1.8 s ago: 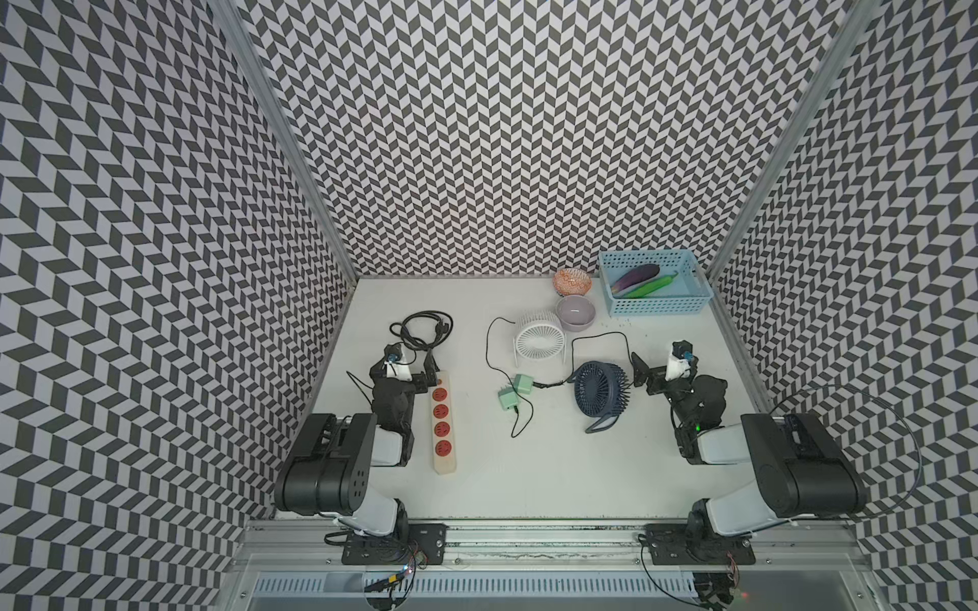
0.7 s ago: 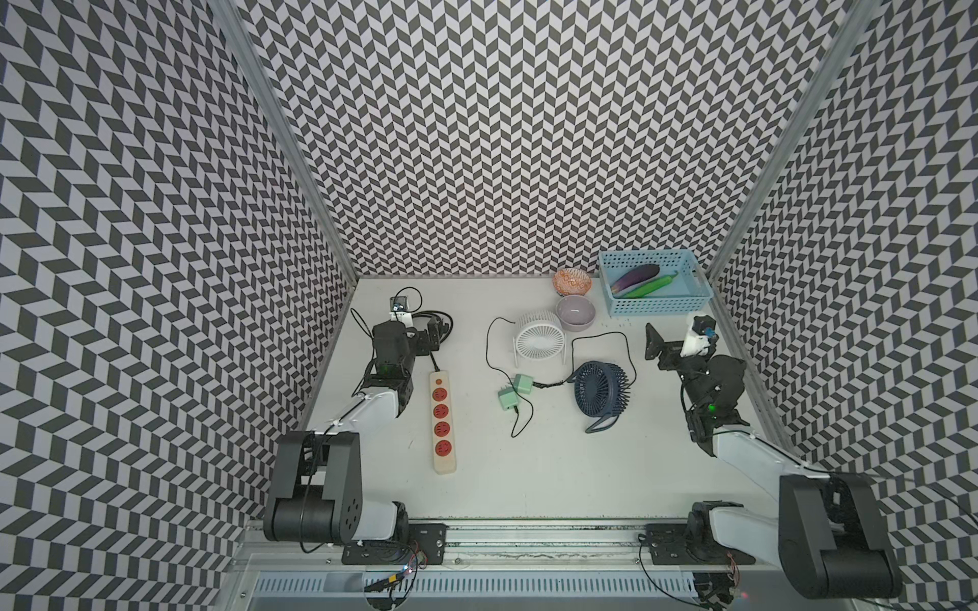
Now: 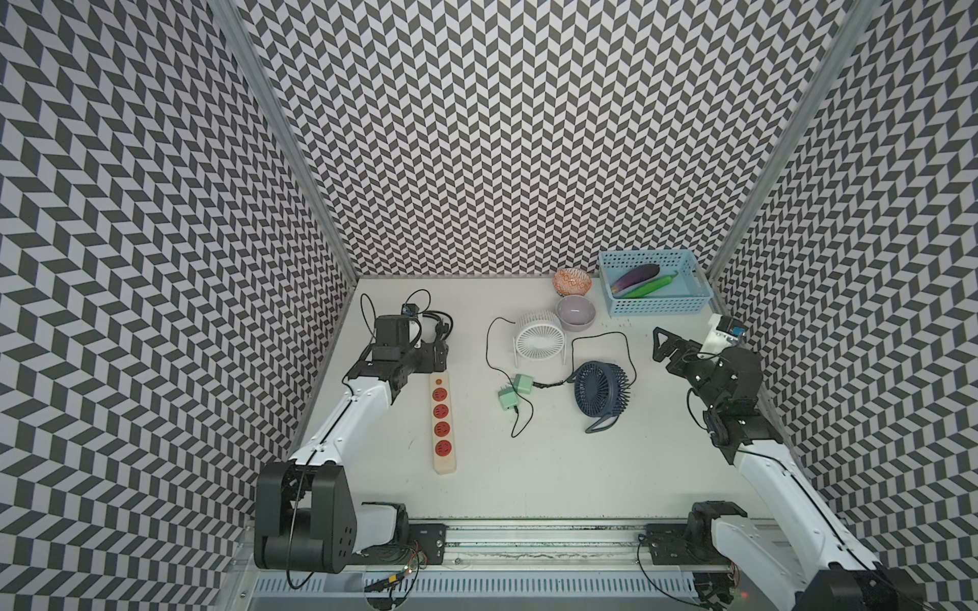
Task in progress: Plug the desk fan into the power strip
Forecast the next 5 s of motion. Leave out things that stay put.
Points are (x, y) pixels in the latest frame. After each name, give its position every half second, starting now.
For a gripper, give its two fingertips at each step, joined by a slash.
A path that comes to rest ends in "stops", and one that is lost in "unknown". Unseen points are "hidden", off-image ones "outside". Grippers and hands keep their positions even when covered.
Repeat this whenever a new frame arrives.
cream power strip with red sockets: (442, 423) (442, 423) (442, 423) (434, 420) (442, 409) (451, 398) stops
robot's left gripper: (406, 349)/(444, 350) (423, 381)/(459, 385) (429, 390)/(457, 392) (436, 385)/(452, 386) (440, 376)/(455, 376) (452, 365)/(467, 365) (445, 355)/(476, 355) (427, 338)/(465, 344) stops
robot's right gripper: (655, 329)/(687, 342) (645, 346)/(675, 358) (641, 349)/(671, 360) (640, 351)/(669, 362) (638, 353)/(667, 364) (616, 355)/(645, 359) (589, 355)/(617, 352) (567, 358)/(594, 350) (534, 367)/(559, 348) (527, 384)/(550, 359) (523, 396)/(544, 370)

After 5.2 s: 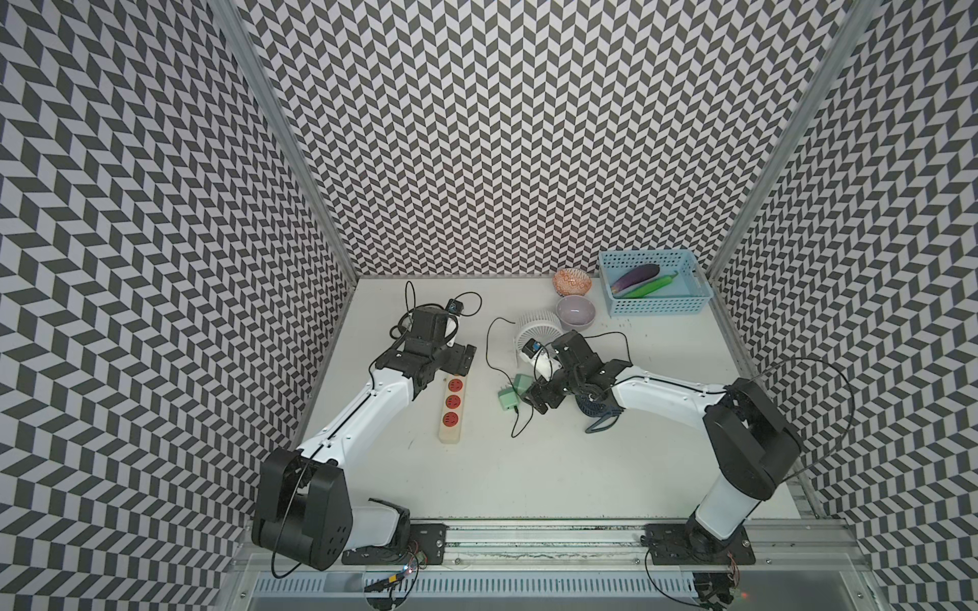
green plug adapter: (523, 383) (523, 383) (521, 383) (520, 382) (526, 363) (546, 319) (561, 312) (565, 307) (564, 305) (556, 300) (547, 294)
robot's left gripper: (431, 337)/(468, 351) (435, 342)/(471, 357) (429, 342)/(466, 355) (430, 342)/(467, 355) (436, 327)/(472, 340) (467, 294)/(498, 308) (515, 282)/(527, 300) (545, 288)/(553, 304) (562, 296)/(568, 310) (563, 300)/(567, 308) (544, 288)/(551, 300)
robot's right gripper: (522, 397)/(542, 373) (520, 395)/(537, 375) (520, 395)/(533, 378) (521, 392)/(529, 380) (527, 369)/(537, 359) (549, 330)/(554, 324) (568, 319)/(564, 317) (572, 315)/(565, 314) (570, 315)/(563, 314) (570, 316)/(563, 315) (563, 311)/(567, 309)

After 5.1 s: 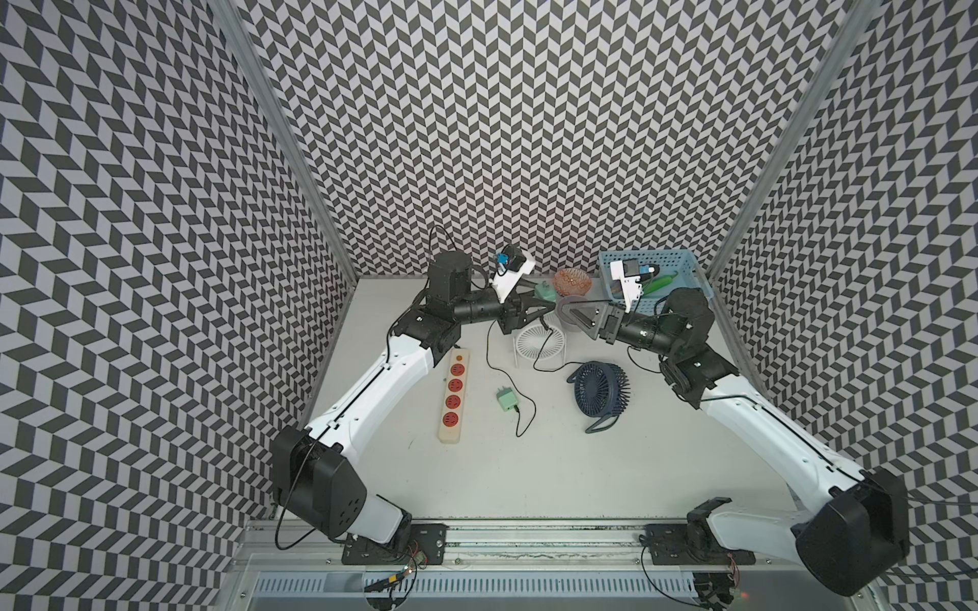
green plug adapter: (546, 293) (553, 303) (560, 312) (572, 320) (583, 316) (589, 305) (594, 296) (591, 295) (589, 296) (575, 304) (555, 309)
robot's left gripper: (544, 289)/(551, 303) (552, 304)/(558, 321) (558, 307)/(564, 325) (555, 285)/(567, 320) (558, 263)/(569, 311) (569, 272)/(573, 320) (580, 271)/(584, 313) (588, 277)/(590, 310) (590, 285)/(591, 304) (580, 287)/(582, 305) (532, 299)/(533, 316)
robot's right gripper: (563, 308)/(569, 306) (553, 301)/(567, 302) (549, 312)/(559, 313) (568, 312)/(574, 312) (584, 307)/(584, 309) (592, 300)/(588, 304) (599, 287)/(593, 291) (597, 286)/(592, 292) (598, 288)/(592, 293) (599, 290)/(592, 301) (616, 305)/(625, 311)

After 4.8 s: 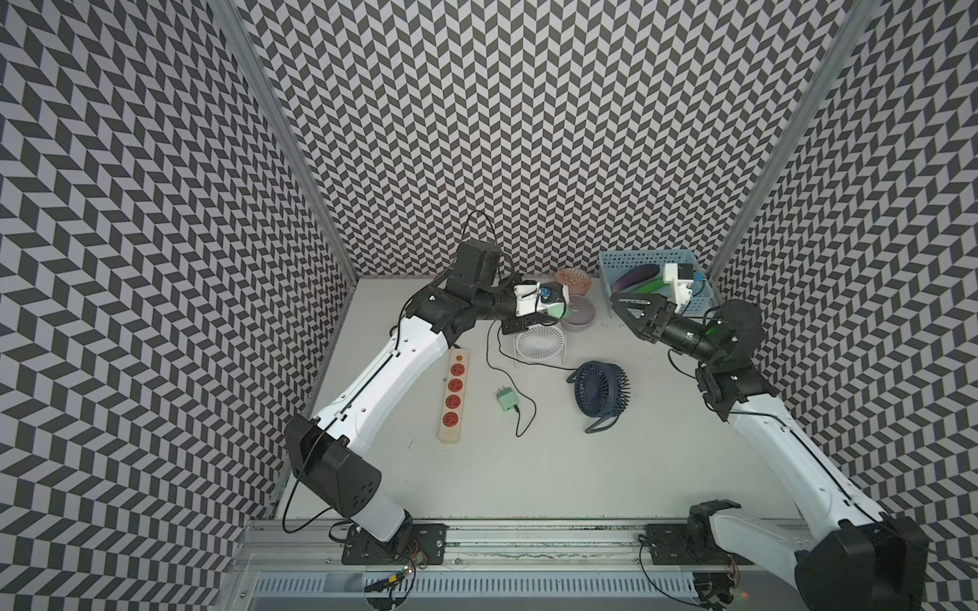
green plug adapter: (555, 309) hidden hidden hidden hidden hidden (454, 362) stops
robot's left gripper: (552, 297)/(554, 314) (506, 309)/(507, 324) (483, 335)/(483, 349) (465, 342)/(464, 354) (454, 350)/(453, 362) stops
robot's right gripper: (613, 295)/(614, 304) (623, 315)/(644, 315) (627, 347)/(659, 343) (622, 355)/(657, 345) (621, 358)/(656, 345) (620, 360)/(656, 347) (618, 365)/(654, 351) stops

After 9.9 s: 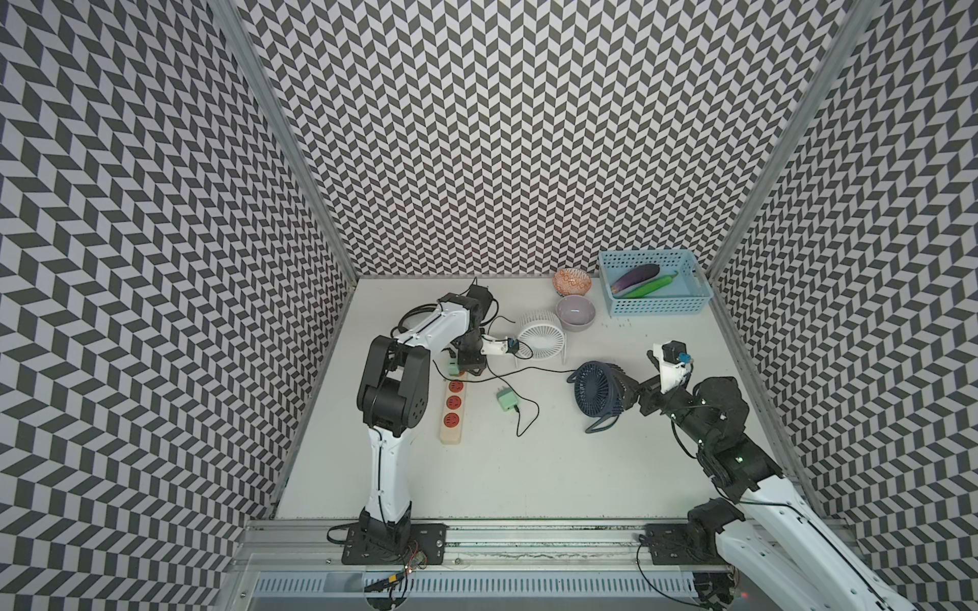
robot's left gripper: (477, 357)/(477, 372) (487, 335)/(488, 357) (471, 279)/(491, 315) (453, 275)/(487, 303) (441, 310)/(476, 329) (432, 313)/(468, 330) stops
robot's right gripper: (610, 371)/(645, 354) (611, 371)/(646, 354) (618, 366)/(656, 351) (617, 358)/(655, 347) (589, 354)/(621, 340) (547, 377)/(577, 359) (512, 390)/(542, 373) (500, 400)/(529, 385) (493, 401)/(518, 389) (493, 399)/(512, 390) (496, 398)/(510, 391)

